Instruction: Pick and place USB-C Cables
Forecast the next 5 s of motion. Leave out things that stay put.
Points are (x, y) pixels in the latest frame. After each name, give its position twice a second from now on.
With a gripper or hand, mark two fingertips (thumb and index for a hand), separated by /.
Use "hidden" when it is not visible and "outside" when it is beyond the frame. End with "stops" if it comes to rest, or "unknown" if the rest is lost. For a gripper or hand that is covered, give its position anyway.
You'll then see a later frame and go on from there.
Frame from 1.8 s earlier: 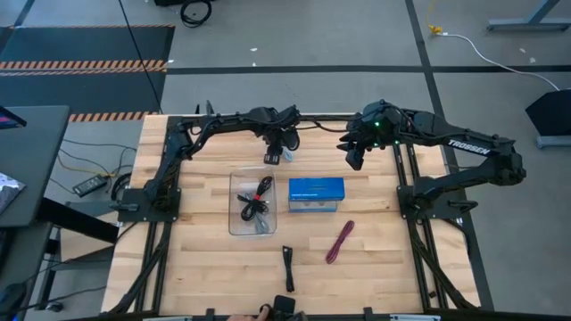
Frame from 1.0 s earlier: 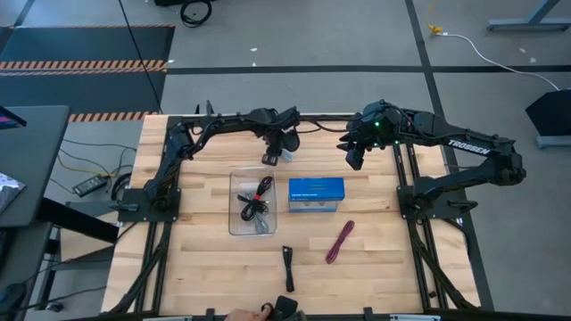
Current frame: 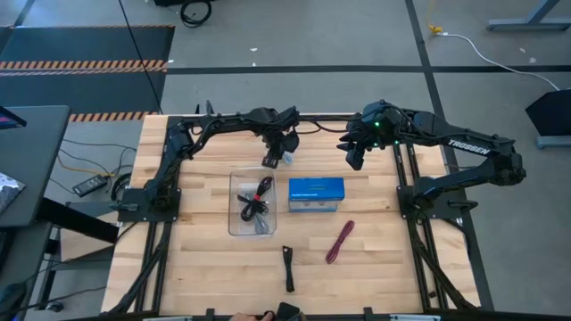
human hand: (266, 319)/(271, 313) (268, 319)/(274, 311) (269, 319)/(276, 313) (270, 319)/(277, 315) (274, 319)/(284, 318) (272, 319)/(280, 317) (266, 319)/(273, 309) (261, 317)/(267, 302) (251, 317)/(256, 301) stops
robot's left gripper: (284, 153)/(282, 159) (284, 150)/(280, 155) (283, 154)/(282, 155) (282, 153)/(282, 153) (291, 153)/(286, 160) (288, 156)/(284, 162) (280, 149)/(277, 156) (280, 143)/(276, 151) (271, 148)/(269, 153) stops

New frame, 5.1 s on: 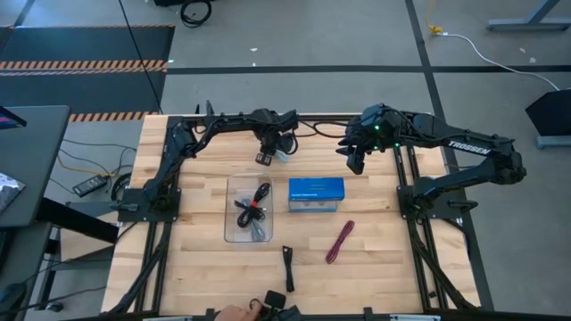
light blue coiled cable: (278, 152) (277, 152) (270, 149) (264, 141) (263, 152) (261, 181) (257, 189) (252, 202) (252, 207) hidden (250, 206)
human hand: (252, 318)/(258, 305) (249, 319)/(252, 309) (242, 319)/(245, 313) (237, 319)/(241, 313) outside outside outside outside outside outside outside
robot's left gripper: (269, 147)/(268, 151) (268, 148)/(268, 153) (262, 150)/(262, 152) (260, 143)/(260, 145) (255, 148)/(255, 151) (266, 181)/(265, 184) (248, 186)/(247, 190) (244, 195)/(243, 202) (251, 196)/(250, 206) (249, 238)/(247, 249) (260, 248)/(257, 260)
robot's right gripper: (336, 152)/(338, 145) (336, 153)/(338, 146) (337, 153)/(339, 146) (337, 153)/(340, 147) (337, 153)/(339, 146) (337, 158)/(339, 151) (337, 170)/(338, 162) (337, 171)/(338, 164) (338, 177)/(340, 170) (338, 182)/(340, 175) (340, 221)/(337, 213)

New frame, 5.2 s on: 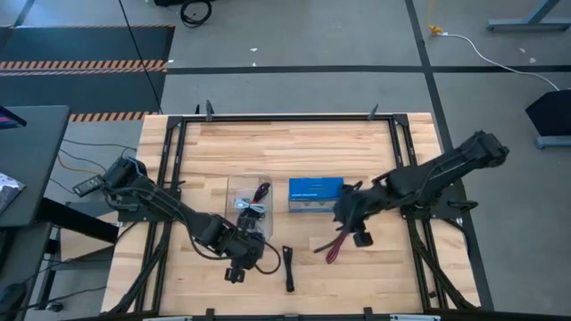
light blue coiled cable: (250, 206) (250, 202) (251, 198) stops
maroon coiled cable: (340, 242) (340, 242) (340, 242) (340, 242) (340, 242) (340, 242) (339, 243) (334, 247) (329, 251) (300, 240) (277, 224)
clear plastic tray: (249, 208) (250, 204) (250, 200) stops
black cable with red tie: (253, 205) (254, 201) (255, 197) stops
grey coiled cable: (253, 222) (254, 218) (255, 214) stops
robot's left gripper: (255, 249)/(253, 260) (256, 241)/(254, 252) (258, 246)/(256, 257) (256, 249)/(253, 261) (259, 254)/(255, 265) (270, 259)/(266, 270) (269, 230)/(267, 242) (253, 205)/(256, 216) (251, 209)/(254, 220) (254, 219)/(255, 230) (255, 219)/(255, 235)
robot's right gripper: (337, 230)/(334, 222) (338, 236)/(336, 228) (351, 239)/(349, 231) (348, 240)/(346, 232) (347, 249)/(342, 240) (340, 251)/(333, 237) (340, 251)/(335, 239) (344, 250)/(340, 238) (339, 248)/(339, 247) (301, 244)/(300, 243) (271, 216)/(270, 215)

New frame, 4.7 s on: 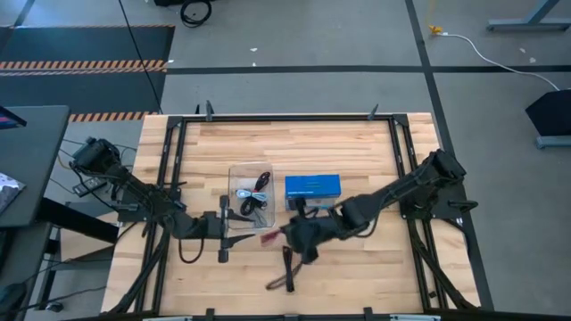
maroon coiled cable: (282, 232) (273, 219) (268, 214) (258, 207) (256, 203) (256, 201) (255, 198) (257, 200) (258, 202) (260, 205) (264, 204)
robot's left gripper: (255, 222)/(255, 235) (253, 211)/(255, 229) (258, 210)/(259, 218) (259, 209)/(259, 211) (258, 208)/(259, 211) (253, 187)/(255, 194) (251, 186)/(255, 197) (246, 191)/(250, 200) (247, 202)/(249, 211) (252, 206)/(253, 216) (246, 196)/(248, 204)
robot's right gripper: (281, 231)/(281, 230) (270, 215)/(270, 214) (265, 217)/(265, 212) (264, 217)/(265, 209) (265, 229)/(265, 221) (263, 231)/(263, 223) (263, 232)/(263, 223) (264, 232)/(264, 223) (264, 231)/(264, 223) (263, 224)/(263, 216) (259, 221)/(260, 213)

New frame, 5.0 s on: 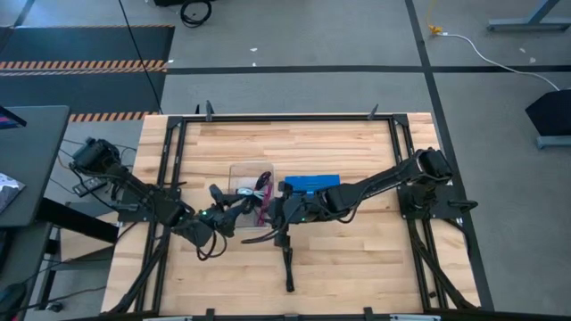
slim black bundled cable: (288, 268) (288, 268) (288, 268) (287, 267) (286, 265) (277, 261) (259, 232) (250, 220) (247, 211) (249, 207) (249, 191)
robot's left gripper: (246, 196)/(248, 204) (249, 220)/(251, 231) (253, 229)/(253, 241) (253, 227)/(254, 239) (253, 226)/(254, 238) (252, 219)/(254, 231) (246, 208)/(250, 218) (245, 214)/(248, 227) (244, 215)/(248, 230) (244, 215)/(245, 219) (234, 194)/(235, 197)
robot's right gripper: (259, 221)/(260, 213) (278, 257)/(276, 250) (297, 270)/(292, 264) (293, 272)/(283, 264) (288, 269)/(281, 264) (281, 263)/(280, 262) (260, 228)/(260, 226) (253, 215)/(252, 213) (254, 212)/(253, 210) (254, 212)/(253, 209) (256, 216)/(254, 209)

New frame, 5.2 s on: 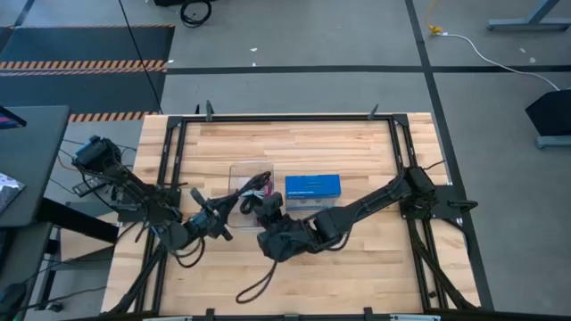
robot's left gripper: (236, 196)/(238, 198) (246, 195)/(248, 199) (246, 187)/(249, 192) (253, 193)/(258, 205) (261, 224)/(260, 237) (255, 191)/(255, 194) (253, 173)/(253, 173) (246, 162)/(246, 163) (228, 161)/(228, 161) (209, 165)/(209, 165) (220, 168)/(220, 168)
robot's right gripper: (257, 217)/(255, 209) (264, 226)/(264, 219) (264, 226)/(264, 219) (265, 226)/(265, 218) (281, 225)/(283, 215) (304, 196)/(304, 195) (285, 178)/(285, 178) (310, 154)/(310, 154) (337, 163)/(337, 163) (348, 169)/(348, 169) (349, 175)/(349, 175)

